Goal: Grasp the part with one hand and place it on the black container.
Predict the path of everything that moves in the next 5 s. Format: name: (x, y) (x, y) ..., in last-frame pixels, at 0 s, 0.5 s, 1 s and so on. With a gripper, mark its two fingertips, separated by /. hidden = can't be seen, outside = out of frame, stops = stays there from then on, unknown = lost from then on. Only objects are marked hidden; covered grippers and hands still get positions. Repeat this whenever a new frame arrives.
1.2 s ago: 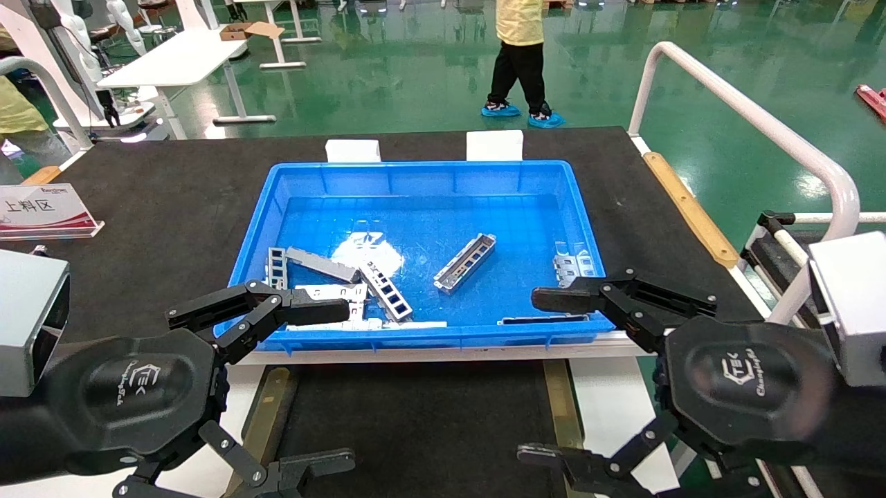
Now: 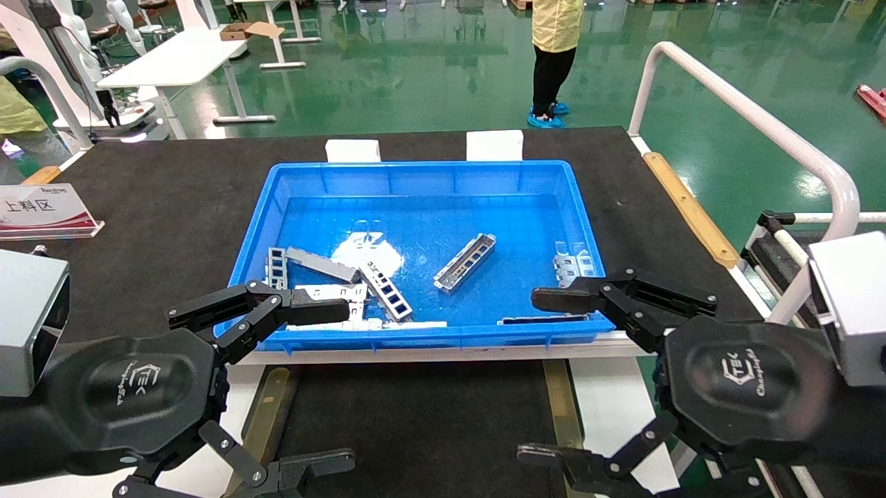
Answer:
grey metal bracket: (465, 263) (465, 263) (465, 263) (465, 263) (465, 263) (465, 263) (465, 263) (465, 263) (465, 263) (467, 252) (479, 224)
robot's left gripper: (330, 451)/(330, 327) (331, 451)/(331, 328) (359, 437)/(352, 323) (409, 351)/(387, 273) (452, 276)/(421, 226) (473, 257)/(439, 221) (464, 274)/(431, 239) (464, 285)/(433, 253) (459, 291)/(436, 268) (454, 282)/(443, 272) (468, 249)/(459, 240)
robot's right gripper: (531, 454)/(531, 297) (531, 454)/(531, 297) (531, 454)/(531, 297) (531, 454)/(531, 297) (531, 454)/(531, 297) (531, 454)/(531, 297) (531, 454)/(531, 297) (529, 450)/(529, 299) (514, 425)/(517, 314) (503, 387)/(504, 342) (501, 370)/(501, 359)

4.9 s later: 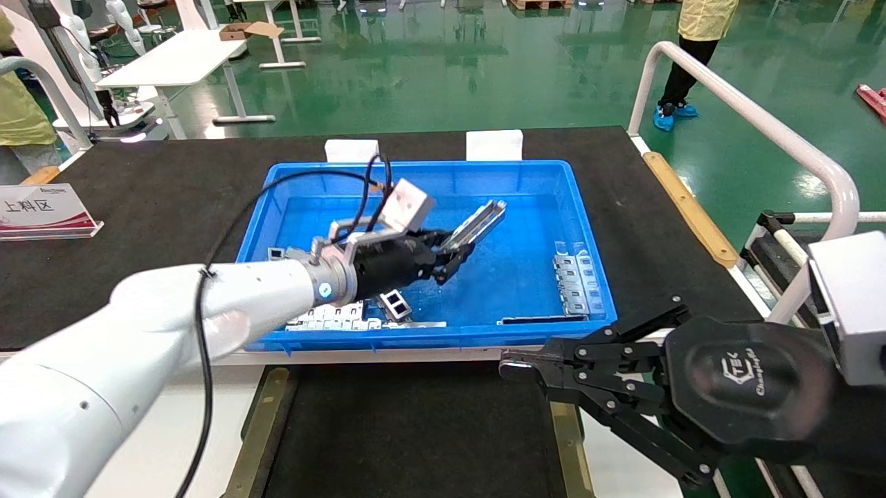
grey metal bracket: (472, 230) (482, 220) (470, 317) (470, 469) (446, 469) (433, 430) (432, 411) (433, 409) (435, 413) stops
robot's left gripper: (463, 256)/(454, 248) (467, 231)/(460, 219) (439, 322)/(435, 303) outside/(434, 487) outside/(420, 493) (429, 448)/(419, 446) (434, 429)/(423, 430) (435, 429)/(425, 431) (435, 430)/(422, 433) (442, 433)/(416, 436) (448, 451)/(410, 442)
robot's right gripper: (501, 372)/(501, 357) (501, 368)/(501, 360) (501, 368)/(501, 360) (501, 368)/(501, 360) (501, 368)/(501, 360) (501, 368)/(501, 360) (501, 368)/(501, 360) (501, 368)/(501, 360) (501, 376)/(502, 352) (507, 407)/(510, 327) (523, 440)/(524, 305)

